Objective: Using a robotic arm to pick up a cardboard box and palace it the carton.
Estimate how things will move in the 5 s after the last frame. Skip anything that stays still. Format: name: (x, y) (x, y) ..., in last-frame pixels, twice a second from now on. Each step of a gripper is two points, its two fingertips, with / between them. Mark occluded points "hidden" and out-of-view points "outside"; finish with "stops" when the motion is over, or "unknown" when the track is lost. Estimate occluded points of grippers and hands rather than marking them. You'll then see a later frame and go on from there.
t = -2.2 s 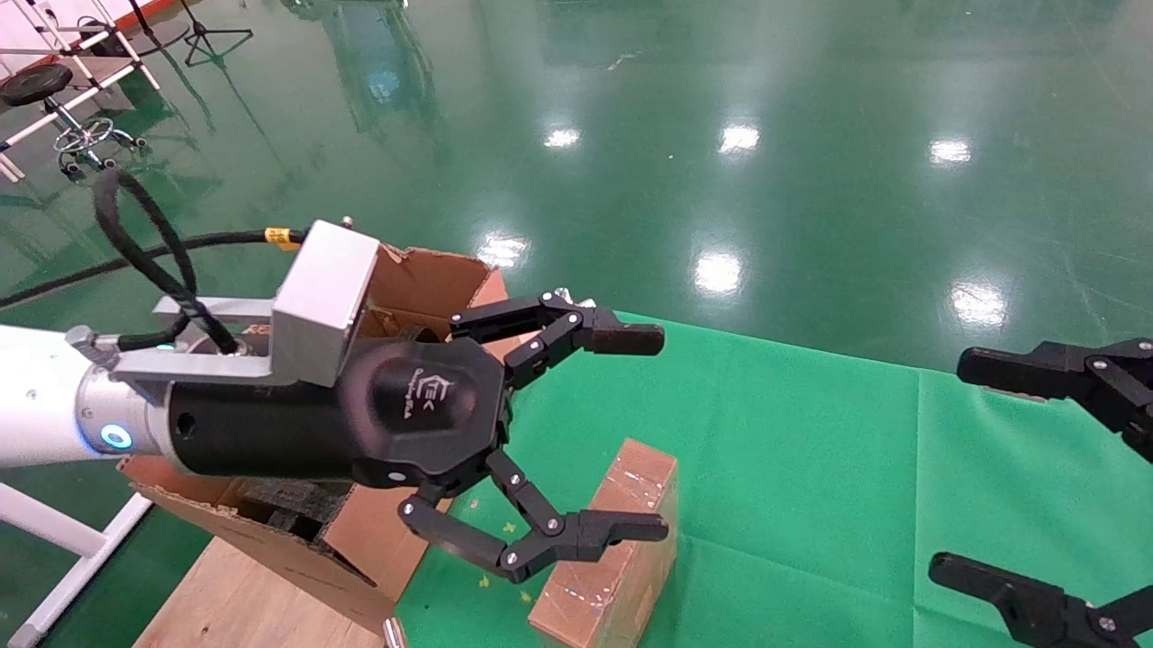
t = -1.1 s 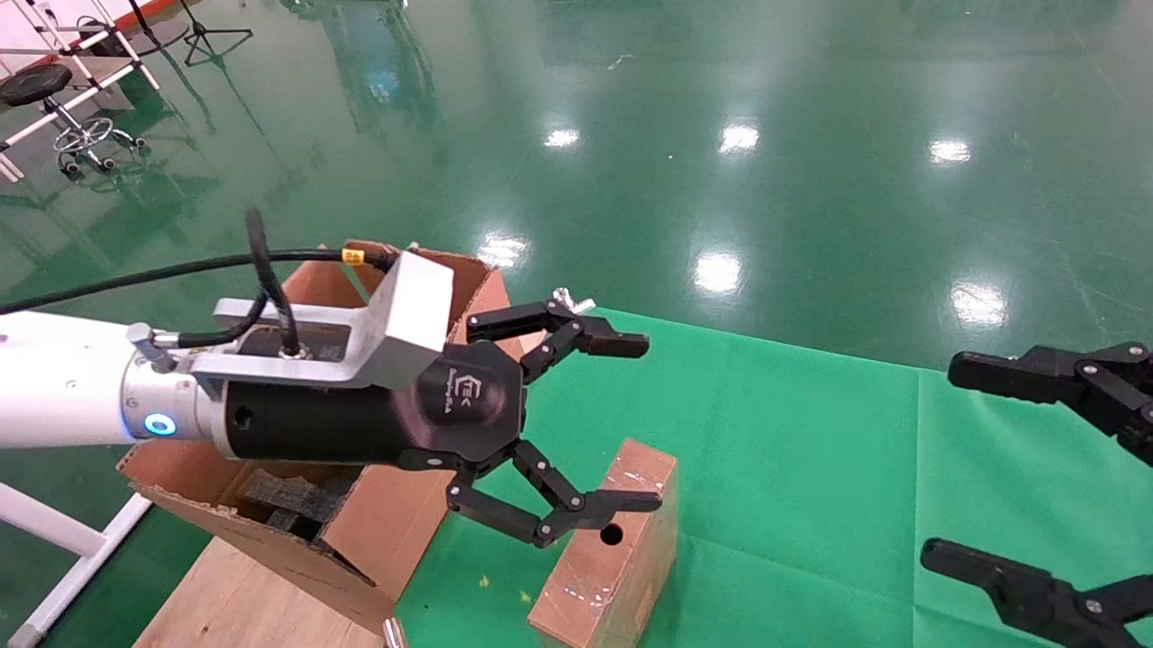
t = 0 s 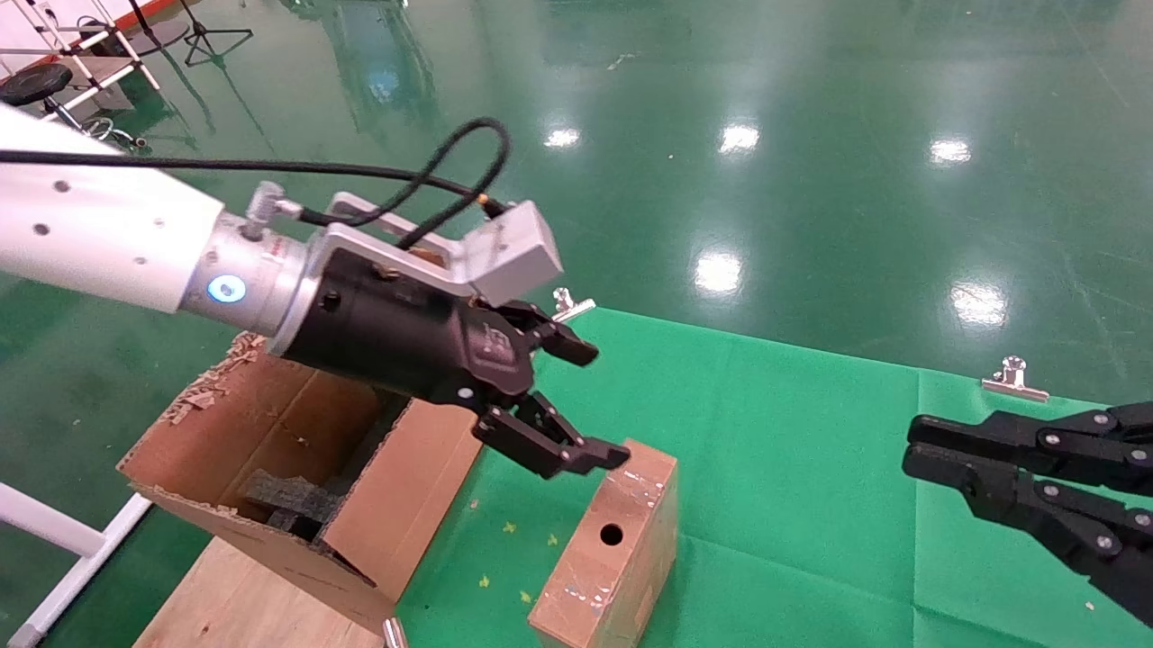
small taped cardboard box: (611, 562) (611, 562) (611, 562) (611, 562) (611, 562) (609, 561) (605, 561) (602, 560) (576, 522) (490, 284) (292, 248)
robot's left gripper: (614, 472)/(601, 380) (642, 591)/(633, 487) (629, 577)/(608, 485) (629, 561)/(598, 477) (638, 586)/(606, 500) (634, 587)/(602, 501) (635, 585)/(604, 503) (635, 575)/(611, 514) (603, 490)/(594, 461) (468, 264)/(459, 244) (305, 209)/(292, 194)
robot's right gripper: (1067, 534)/(1074, 490) (1067, 516)/(1069, 506) (1067, 516)/(1069, 506) (1067, 516)/(1069, 506) (1067, 516)/(1069, 506) (1068, 515)/(1069, 505) (1067, 529)/(1073, 493) (1077, 576)/(1094, 460) (1104, 626)/(1127, 437) (1117, 645)/(1141, 430) (1117, 645)/(1141, 430)

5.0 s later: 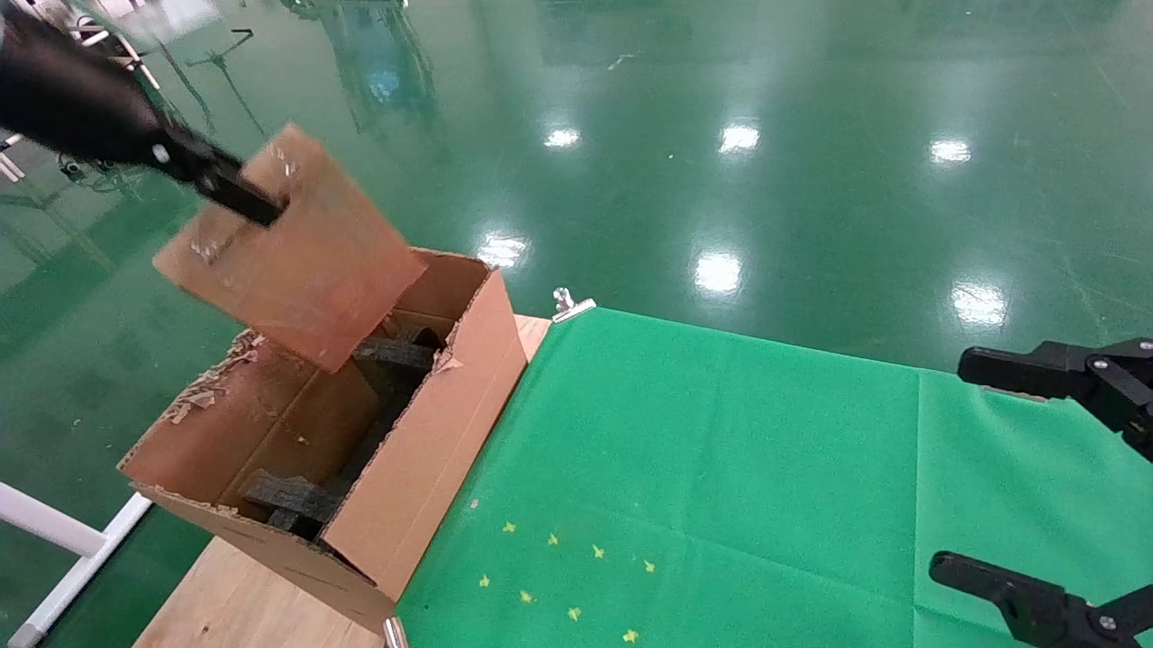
small taped cardboard box: (292, 248) (284, 321) (276, 393) (283, 414) (289, 422) (306, 421) (325, 422) (337, 437) (349, 452) (357, 461) (357, 461)
robot's left gripper: (305, 209)/(292, 194) (277, 288)/(263, 277) (264, 358)/(250, 348) (262, 393)/(248, 384) (271, 416)/(258, 407) (274, 418)/(259, 408) (288, 404)/(260, 385) (329, 329)/(290, 296) (373, 333)/(336, 295) (498, 367)/(471, 321) (589, 399)/(570, 335)

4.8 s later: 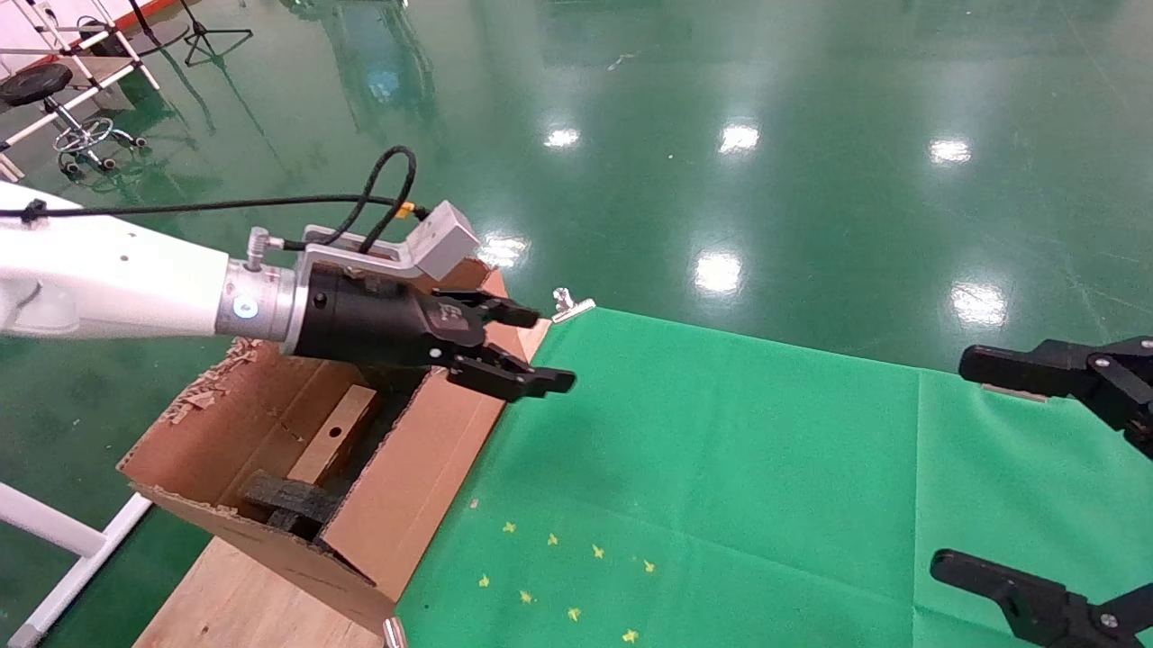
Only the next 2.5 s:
robot's left gripper: (557, 386)/(535, 331) (623, 423)/(609, 340) (638, 504)/(641, 364) (628, 562)/(641, 388) (632, 547)/(641, 381) (632, 543)/(642, 380)

